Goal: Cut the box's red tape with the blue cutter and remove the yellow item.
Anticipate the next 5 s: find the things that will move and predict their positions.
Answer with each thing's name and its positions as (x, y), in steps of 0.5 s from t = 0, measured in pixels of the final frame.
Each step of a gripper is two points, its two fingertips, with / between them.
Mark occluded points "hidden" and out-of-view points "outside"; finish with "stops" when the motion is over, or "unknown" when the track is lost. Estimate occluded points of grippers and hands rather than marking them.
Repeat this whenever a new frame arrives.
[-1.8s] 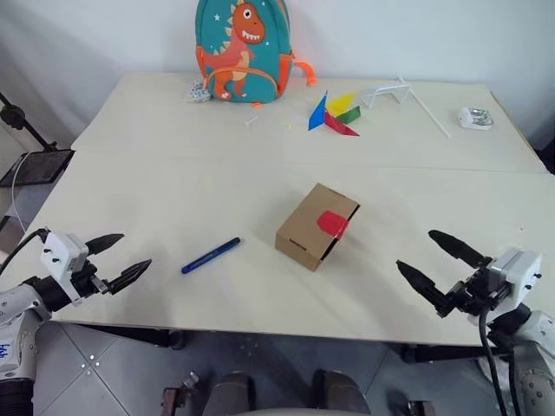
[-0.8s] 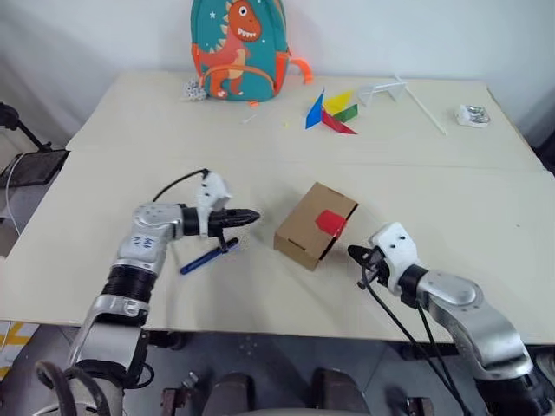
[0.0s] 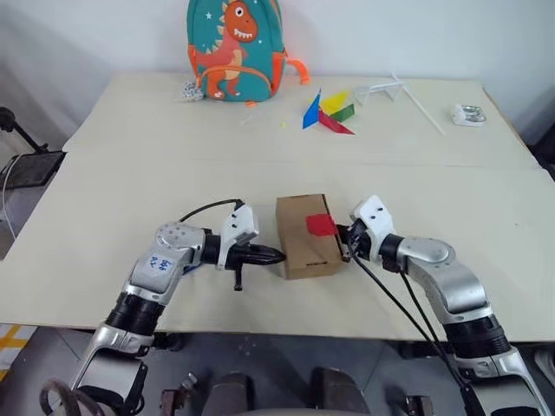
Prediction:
cardboard box with red tape: (309, 237) (297, 241) (297, 243) (291, 245) (296, 244) (300, 244) (299, 244) (298, 244) (302, 244) (305, 244) (310, 244)
blue cutter: (208, 256) hidden (208, 256) (203, 259) (209, 256) (212, 254) (210, 253) (208, 255) (237, 287) (295, 305) (307, 306)
left gripper: (285, 256)/(285, 258) (287, 274)/(287, 276) (268, 251)/(268, 255) (176, 228)/(184, 248) (164, 231)/(179, 260) (184, 240)/(201, 271) (202, 251)/(210, 267) (203, 257)/(204, 263) (228, 284)/(227, 292) (285, 301)/(284, 309) (299, 302)/(298, 310)
right gripper: (335, 227)/(335, 231) (319, 223)/(319, 226) (334, 221)/(334, 223) (374, 221)/(370, 243) (372, 230)/(367, 281) (374, 234)/(368, 296) (377, 232)/(368, 293) (377, 230)/(366, 290) (374, 250)/(363, 304) (376, 286)/(370, 308) (351, 309)/(351, 313)

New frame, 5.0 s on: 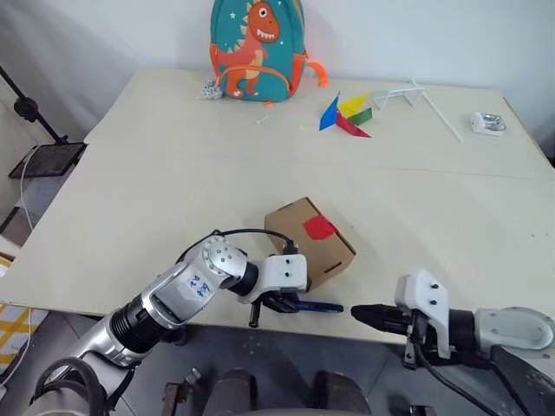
blue cutter: (307, 306) (308, 308) (308, 309) (308, 309) (307, 309) (306, 308) (321, 301) (333, 276) (335, 252) (336, 247) (337, 245)
left gripper: (299, 302)/(298, 310) (298, 304)/(297, 312) (297, 304)/(296, 312) (296, 303)/(295, 312) (295, 303)/(294, 312) (293, 303)/(293, 312) (307, 294)/(305, 303) (320, 268)/(316, 276) (324, 245)/(320, 253) (326, 240)/(321, 249) (325, 238)/(321, 247)
right gripper: (351, 309)/(351, 313) (336, 313)/(336, 317) (328, 311)/(328, 315) (328, 307)/(328, 311) (320, 306)/(320, 311) (310, 306)/(310, 310) (350, 298)/(351, 308) (360, 263)/(360, 271) (334, 237)/(334, 241) (321, 244)/(321, 248) (318, 243)/(318, 248)

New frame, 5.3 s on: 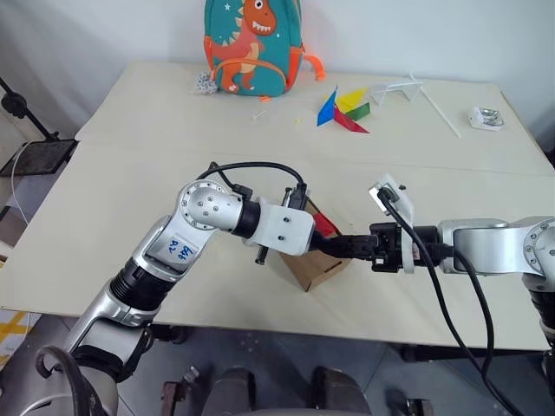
blue cutter: (336, 244) (338, 241) (351, 225) (409, 242) (385, 223) (357, 217) (348, 216) (341, 211) (339, 215) (338, 218) (340, 221)
left gripper: (324, 237)/(320, 246) (314, 225)/(309, 246) (246, 182)/(250, 215) (271, 211)/(271, 214) (292, 214)/(292, 218) (298, 217)/(298, 221) stops
right gripper: (318, 243)/(318, 247) (324, 240)/(324, 244) (347, 226)/(346, 231) (406, 244)/(405, 249) (379, 225)/(378, 229) (348, 216)/(347, 221) (340, 214)/(339, 220) (332, 211)/(331, 217) (331, 215)/(330, 220) (331, 218)/(330, 223) (335, 222)/(333, 227)

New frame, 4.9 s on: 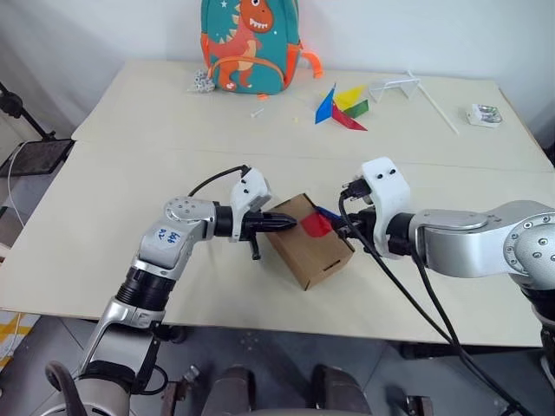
blue cutter: (338, 219) (345, 226) (344, 229) (349, 236) (354, 244) (360, 252) (379, 253) (412, 221) (465, 250) (448, 259) (452, 256)
left gripper: (297, 221)/(297, 224) (299, 221)/(299, 224) (298, 222)/(298, 225) (300, 223)/(300, 226) (301, 224)/(301, 227) (303, 224)/(303, 228) (304, 226)/(304, 229) (304, 226)/(304, 230) (298, 226)/(298, 230) (264, 204)/(264, 206) (271, 257)/(271, 261)
right gripper: (333, 220)/(331, 225) (343, 227)/(341, 232) (340, 231)/(338, 236) (344, 237)/(343, 243) (350, 245)/(348, 250) (356, 252)/(354, 257) (372, 252)/(370, 257) (404, 223)/(402, 227) (460, 249)/(456, 253) (457, 209)/(428, 226) (340, 243)/(339, 246)

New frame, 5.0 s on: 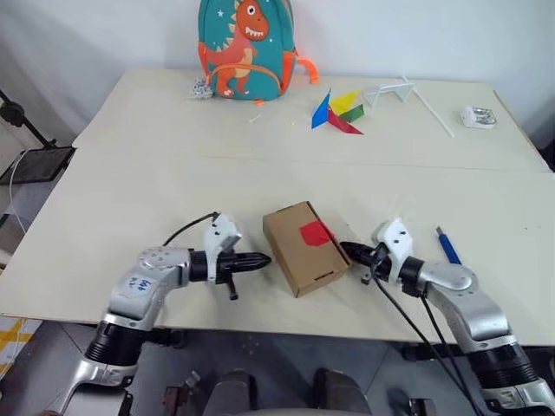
left gripper: (271, 257)/(271, 261) (277, 244)/(277, 247) (270, 248)/(270, 251) (252, 252)/(252, 255) (288, 236)/(288, 238) (300, 233)/(300, 235) (302, 233)/(302, 236) (302, 233)/(302, 236) (304, 235)/(304, 237) stops
right gripper: (340, 243)/(339, 246) (334, 264)/(334, 268) (343, 260)/(342, 265) (365, 251)/(361, 259) (358, 249)/(357, 253) (339, 237)/(339, 240) (334, 238)/(334, 241) (337, 243)/(337, 245) (353, 237)/(338, 245) (369, 232)/(343, 246) (363, 233)/(339, 245)

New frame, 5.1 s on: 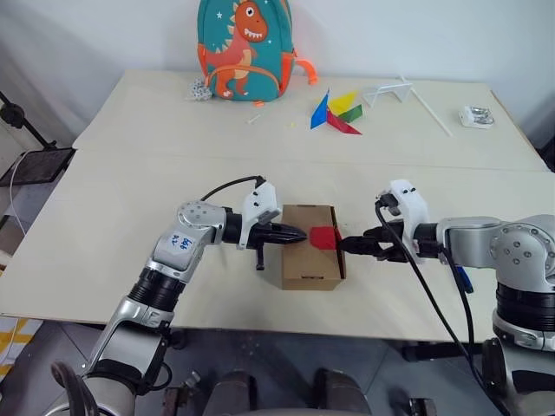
cardboard box with red tape: (313, 247) (316, 247) (320, 248) (317, 247) (314, 247) (314, 247) (313, 247) (314, 246) (326, 238) (339, 222) (340, 218)
blue cutter: (456, 260) (454, 260) (451, 259) (447, 257) (443, 255) (443, 255) (442, 255) (441, 255) (449, 258) (454, 259) (455, 261)
left gripper: (307, 235)/(307, 237) (306, 236)/(306, 239) (305, 238)/(305, 241) (302, 239)/(302, 242) (299, 239)/(299, 242) (299, 238)/(299, 241) (298, 238)/(298, 241) (300, 236)/(300, 239) (306, 228)/(306, 231) (306, 222)/(306, 225) (300, 223)/(300, 225)
right gripper: (362, 233)/(338, 244) (364, 237)/(347, 245) (364, 238)/(363, 240) (358, 228)/(358, 231) (338, 234)/(338, 237) (332, 234)/(332, 237) (330, 237)/(330, 239) (333, 242)/(333, 244) (346, 228)/(346, 232) (357, 206)/(357, 208) (356, 202)/(356, 205)

